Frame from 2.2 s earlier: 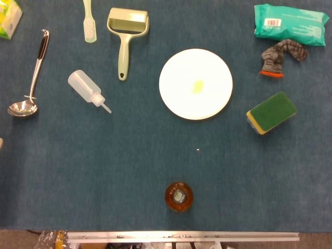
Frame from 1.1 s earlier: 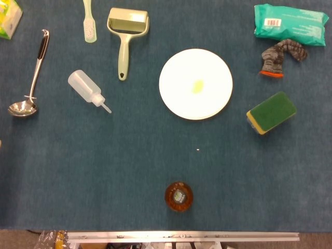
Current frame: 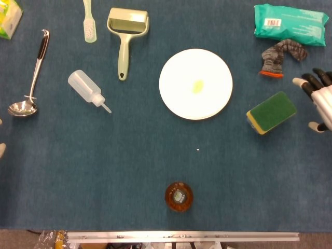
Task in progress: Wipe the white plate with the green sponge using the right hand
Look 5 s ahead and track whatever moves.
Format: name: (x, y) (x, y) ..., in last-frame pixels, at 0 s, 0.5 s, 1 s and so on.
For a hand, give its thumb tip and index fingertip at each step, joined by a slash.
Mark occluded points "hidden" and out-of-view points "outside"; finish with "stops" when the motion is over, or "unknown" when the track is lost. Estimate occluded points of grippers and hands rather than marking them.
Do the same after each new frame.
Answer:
green and yellow sponge: (271, 113) (271, 113) (272, 113) (272, 114) (271, 116) (267, 111) (261, 92) (238, 79) (220, 77) (210, 77) (211, 71)
left robot hand: (3, 145)/(1, 122) (2, 147)/(0, 123) (2, 148)/(0, 124) (3, 148)/(0, 125) (4, 148)/(1, 125) (4, 148)/(0, 125) (3, 147)/(0, 123) (2, 149)/(0, 126) (0, 151)/(0, 127) stops
right robot hand: (310, 125)/(294, 80) (296, 125)/(278, 84) (292, 126)/(276, 89) (292, 126)/(279, 94) (291, 124)/(280, 97) (287, 120)/(277, 91) (282, 102)/(271, 72) (258, 87)/(247, 59) (239, 84)/(227, 57) (228, 83)/(215, 57) (230, 78)/(217, 51)

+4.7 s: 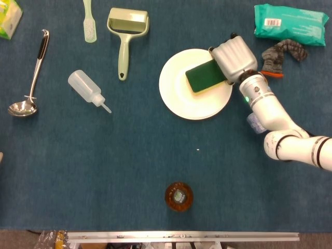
green and yellow sponge: (208, 76) (214, 68) (208, 72) (218, 68) (219, 70) (221, 69) (216, 72) (222, 70) (219, 71) (217, 74) (233, 69)
right robot hand: (226, 81)/(213, 57) (232, 75)/(220, 48) (225, 78)/(212, 53) (235, 75)/(223, 49) (236, 77)/(223, 51) (238, 77)/(225, 50) (234, 79)/(220, 53) (239, 77)/(226, 51) (236, 78)/(223, 52) (234, 81)/(220, 55) (251, 77)/(238, 50)

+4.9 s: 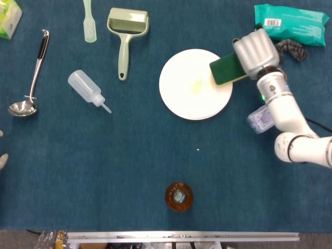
green and yellow sponge: (232, 68) (240, 74) (265, 99) (271, 108) (275, 115) stops
left robot hand: (6, 156)/(2, 133) (6, 153)/(2, 131) (9, 152)/(5, 130) (10, 153)/(6, 131) (11, 153)/(8, 132) (12, 150)/(8, 129) (7, 138)/(4, 117) (3, 125)/(0, 102) (2, 123)/(0, 101) (5, 125)/(1, 103) (4, 126)/(1, 103)
right robot hand: (249, 75)/(236, 49) (261, 83)/(248, 53) (287, 108)/(274, 78) (292, 117)/(280, 88) (296, 125)/(281, 92) (292, 127)/(271, 77) (294, 126)/(276, 71) outside outside outside outside

